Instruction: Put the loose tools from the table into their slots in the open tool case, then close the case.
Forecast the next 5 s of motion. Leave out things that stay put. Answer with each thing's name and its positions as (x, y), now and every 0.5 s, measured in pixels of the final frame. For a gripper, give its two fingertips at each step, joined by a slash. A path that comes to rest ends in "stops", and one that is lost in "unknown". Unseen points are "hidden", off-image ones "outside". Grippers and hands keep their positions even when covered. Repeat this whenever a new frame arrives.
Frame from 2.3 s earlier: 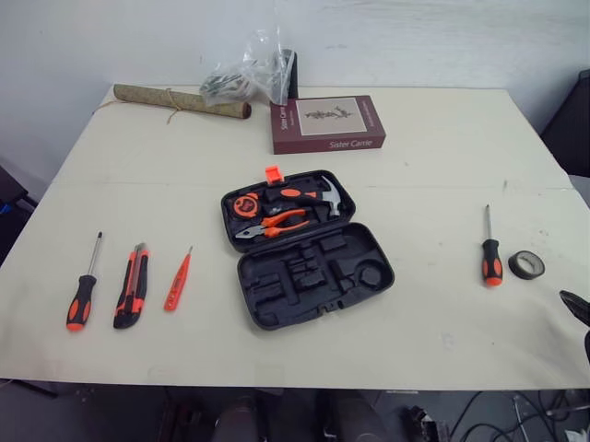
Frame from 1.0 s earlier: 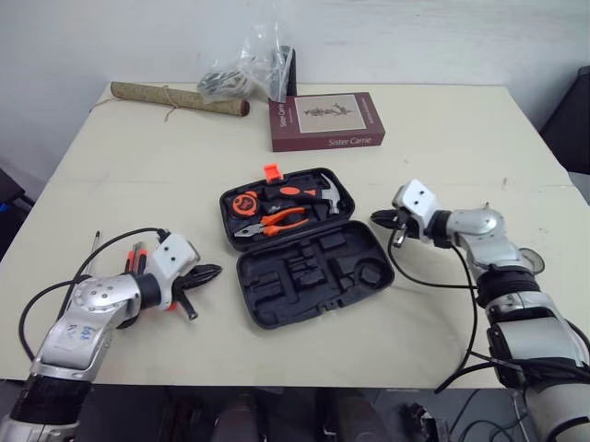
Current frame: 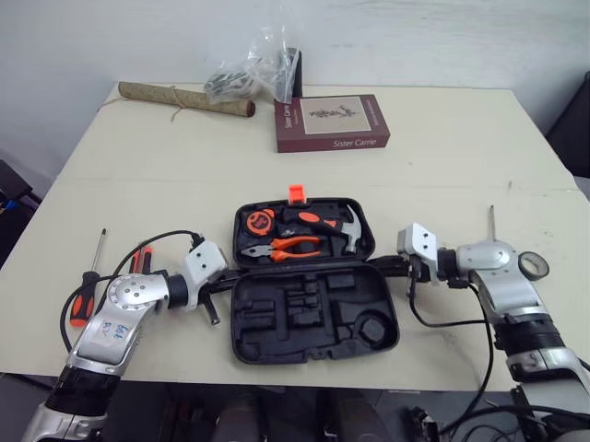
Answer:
black and orange screwdriver: (87, 284) (87, 284) (87, 284) (87, 284) (87, 284) (90, 280) (95, 275) (93, 224) (274, 276) (299, 294) (298, 292)
left gripper: (246, 271)/(246, 274) (185, 262)/(195, 277) (125, 253)/(145, 279) outside (5, 298)/(56, 299) (30, 297)/(72, 298) (62, 296)/(91, 296) (70, 245)/(96, 251) (251, 274)/(251, 285) (267, 290)/(266, 305) (282, 289)/(280, 299)
right gripper: (366, 265)/(367, 262) (406, 275)/(416, 257) (446, 284)/(464, 251) (530, 327)/(567, 297) (476, 277)/(510, 246) (427, 270)/(453, 232) (388, 280)/(407, 234) (383, 283)/(402, 234) (402, 297)/(413, 246) (409, 306)/(421, 255) (402, 298)/(417, 247)

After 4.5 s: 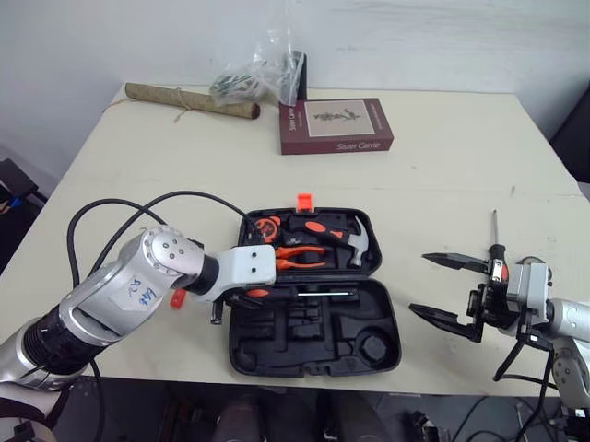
left gripper: (267, 290)/(266, 305) (282, 289)/(280, 299) (294, 288)/(293, 294) (301, 286)/(300, 291) (307, 287)/(306, 292) (304, 275)/(303, 280) (152, 257)/(176, 272) (88, 241)/(124, 271) (148, 225)/(176, 267) (237, 229)/(254, 283) (263, 231)/(277, 290)
right gripper: (409, 306)/(421, 255) (402, 298)/(417, 247) (397, 291)/(414, 241) (398, 293)/(418, 247) (404, 293)/(427, 250) (416, 300)/(441, 260) (503, 329)/(532, 295) (529, 317)/(565, 293) (483, 271)/(523, 261) (466, 267)/(513, 266) (475, 269)/(509, 269)

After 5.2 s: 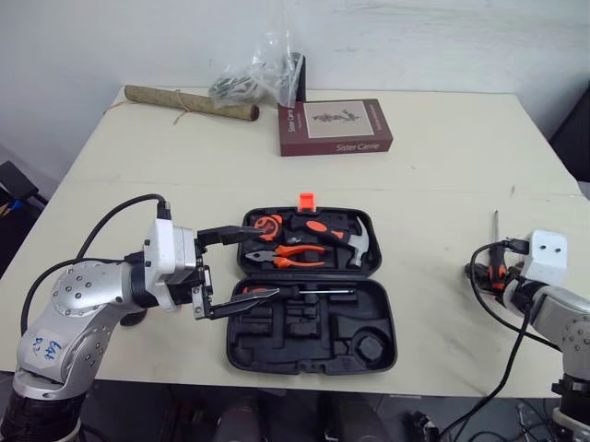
black and orange screwdriver: (497, 253) (418, 279) (339, 304) (325, 308) (328, 307) (329, 306) (328, 307) (328, 307) (325, 307) (322, 307) (331, 307)
left gripper: (265, 231)/(279, 291) (246, 253)/(255, 314) (227, 275)/(232, 338) (226, 277)/(231, 339) (229, 274)/(236, 334) (226, 271)/(235, 330) (216, 270)/(227, 327) (205, 269)/(218, 324) (126, 277)/(136, 316) (0, 290)/(5, 304) (122, 264)/(162, 278)
right gripper: (481, 270)/(507, 270) (423, 293)/(436, 282) (366, 317)/(365, 295) (355, 326)/(351, 297) (355, 331)/(351, 295) (351, 330)/(347, 295) (340, 320)/(337, 297) (328, 309)/(328, 299) (391, 299)/(403, 284) (504, 289)/(536, 257) (411, 282)/(423, 232)

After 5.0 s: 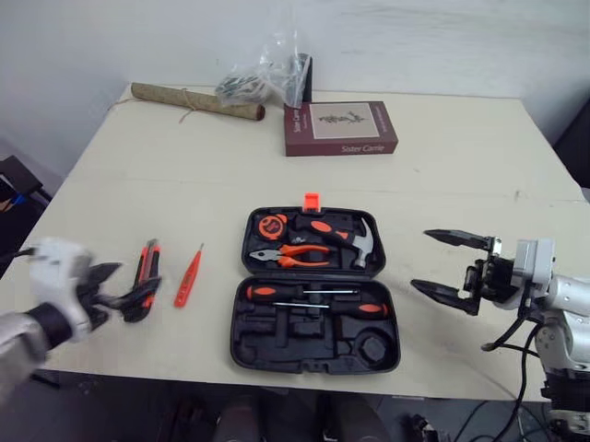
black plastic tool case: (312, 290) (312, 290) (312, 290) (312, 290) (312, 290) (312, 290) (312, 290) (303, 292) (298, 294) stops
black and orange screwdriver: (331, 307) (331, 307) (331, 307) (331, 307) (331, 307) (331, 307) (331, 307) (324, 308) (319, 311) stops
orange voltage tester pen: (184, 279) (184, 279) (186, 279) (195, 253) (275, 317) (280, 316) (277, 317) (270, 316) (265, 315) stops
left gripper: (122, 264)/(162, 278) (168, 282)/(215, 286) (180, 285)/(198, 287) (185, 257)/(200, 263) (253, 311)/(251, 327) (265, 309)/(265, 325) (268, 310)/(267, 326) (262, 310)/(261, 326) (258, 307)/(255, 327) (253, 289)/(253, 309) (254, 291)/(255, 302)
right gripper: (411, 282)/(423, 232) (393, 289)/(403, 238) (389, 301)/(396, 245) (388, 300)/(398, 247) (395, 303)/(405, 249) (395, 311)/(404, 256) (395, 308)/(405, 252) (393, 305)/(403, 251) (391, 303)/(402, 249) (394, 305)/(404, 253) (396, 312)/(405, 261)

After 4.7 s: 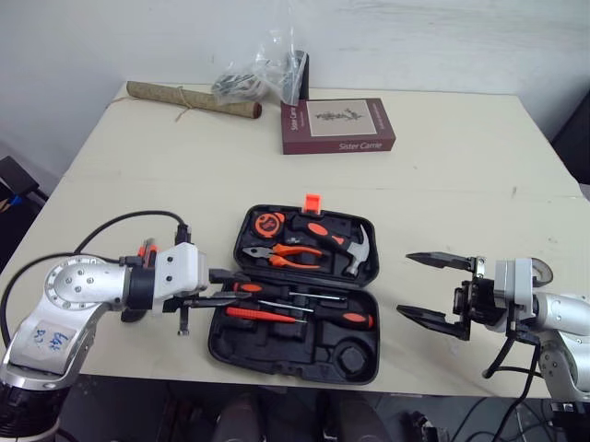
left gripper: (250, 278)/(253, 296) (257, 300)/(256, 306) (258, 306)/(256, 311) (260, 321)/(259, 326) (261, 316)/(259, 321) (260, 307)/(259, 313) (258, 311)/(256, 316) (256, 307)/(254, 312) (207, 288)/(215, 295) (16, 264)/(57, 281) outside
right gripper: (396, 308)/(406, 256) (396, 315)/(405, 264) (396, 316)/(404, 264) (393, 314)/(403, 263) (393, 315)/(402, 264) (393, 317)/(402, 266) (392, 318)/(402, 267) (392, 318)/(402, 268) (409, 316)/(424, 267) (499, 315)/(530, 276) (529, 326)/(560, 291)

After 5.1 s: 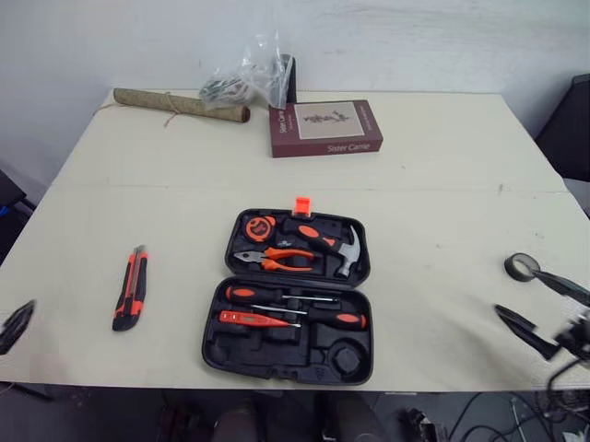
black and orange utility knife: (138, 284) (138, 284) (142, 283) (181, 267) (236, 294) (280, 350) stops
left gripper: (0, 287)/(35, 300) (113, 284)/(157, 274) (130, 295)/(161, 294) (163, 273)/(183, 288) (212, 293)/(218, 316) (253, 340)/(248, 363) (252, 327)/(248, 357) (269, 321)/(266, 348) (289, 338)/(287, 343) (265, 314)/(267, 327) (180, 260)/(197, 288)
right gripper: (494, 306)/(529, 270) (401, 293)/(419, 245) (383, 312)/(390, 257) (396, 320)/(400, 262) (410, 336)/(412, 278) (419, 356)/(421, 298) (412, 348)/(414, 289) (397, 323)/(403, 267) (389, 316)/(397, 262) (421, 309)/(441, 262) (487, 298)/(525, 264)

